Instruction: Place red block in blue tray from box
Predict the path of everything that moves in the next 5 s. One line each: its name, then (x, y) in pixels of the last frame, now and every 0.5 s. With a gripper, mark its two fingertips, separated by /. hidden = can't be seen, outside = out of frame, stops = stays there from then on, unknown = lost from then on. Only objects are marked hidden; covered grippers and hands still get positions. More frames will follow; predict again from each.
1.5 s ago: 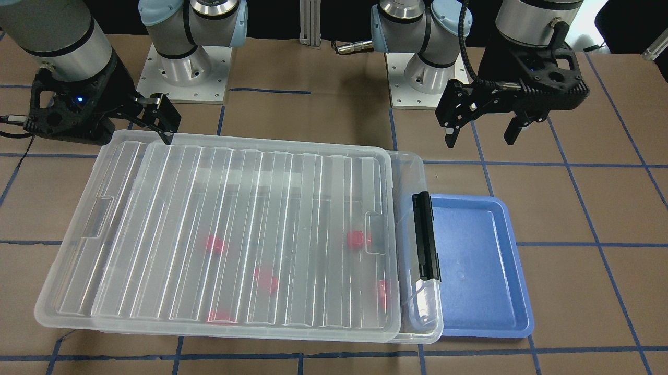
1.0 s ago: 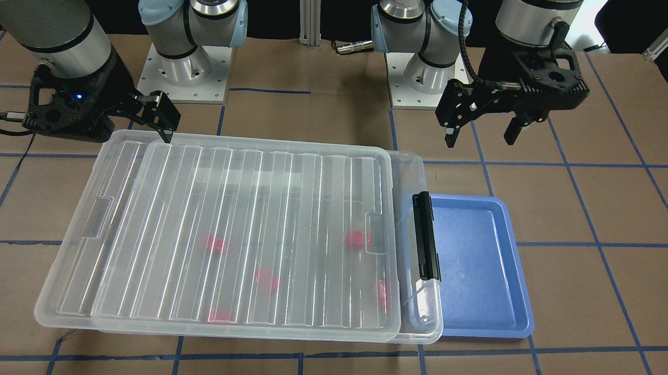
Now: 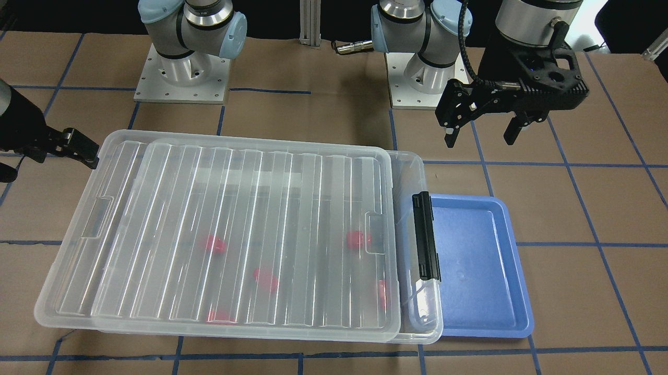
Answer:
clear plastic box lid: (232, 234) (232, 234) (232, 234) (207, 232) (182, 230) (153, 229) (130, 227) stops
robot's left gripper: (505, 142)/(451, 144) (505, 142)/(451, 144) (505, 142)/(451, 144) (504, 142)/(450, 144) (504, 142)/(450, 144) (503, 144)/(449, 146) (495, 146)/(441, 145) (492, 154)/(437, 139) (475, 161)/(432, 131) (446, 181)/(419, 143) (401, 204)/(385, 165)
robot's right gripper: (98, 163)/(49, 157) (100, 179)/(54, 174) (105, 182)/(60, 180) (86, 186)/(39, 184) (52, 181)/(3, 181) (18, 179)/outside outside outside (62, 149)/(11, 139) (163, 142)/(115, 131) (181, 143)/(133, 132)

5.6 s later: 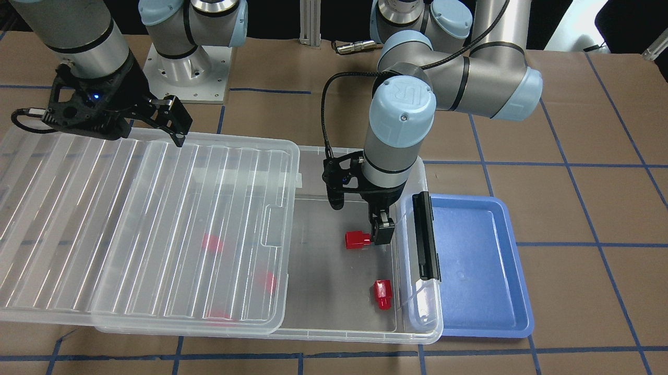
red block: (358, 240) (358, 240) (358, 240) (359, 236) (371, 234) (413, 235) (456, 236) (488, 237) (480, 241) (472, 244) (466, 247)
robot's left gripper: (375, 237)/(367, 198) (365, 249)/(360, 212) (357, 248)/(354, 214) (351, 247)/(350, 225) (357, 237)/(356, 224) (410, 232)/(405, 217) (476, 242)/(470, 226) (484, 247)/(480, 233) (470, 249)/(467, 236) (464, 257)/(460, 237) (474, 254)/(462, 217)
robot's right gripper: (180, 142)/(131, 134) (180, 141)/(130, 135) (180, 141)/(130, 135) (180, 142)/(130, 135) (180, 142)/(130, 135) (180, 142)/(130, 135) (178, 143)/(128, 136) (142, 146)/(90, 142) (36, 147)/outside outside outside

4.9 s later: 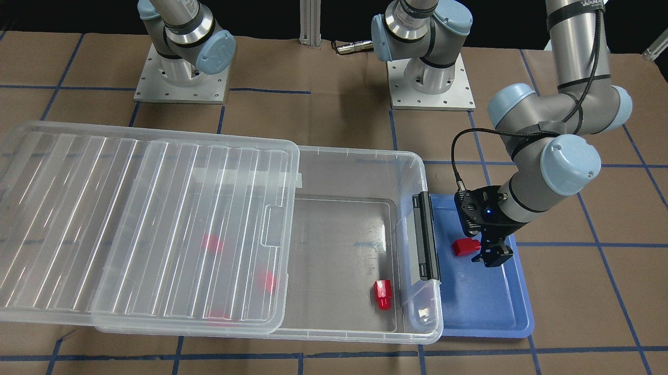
clear plastic box lid: (130, 227) (133, 228) (136, 228) (155, 230) (177, 231) (200, 232) (226, 233) (236, 234) (243, 234) stops
robot's left gripper: (474, 258)/(463, 221) (467, 218)/(447, 177) (463, 183)/(428, 147) (464, 166)/(415, 145) (469, 148)/(417, 136) (472, 139)/(419, 128) stops
robot's right gripper: outside outside outside (5, 183)/outside (26, 182)/outside (52, 181)/(7, 182) (76, 183)/(29, 186) (98, 184)/(52, 188) (99, 183)/(52, 187) (126, 166)/(75, 164) (166, 143)/(114, 136)

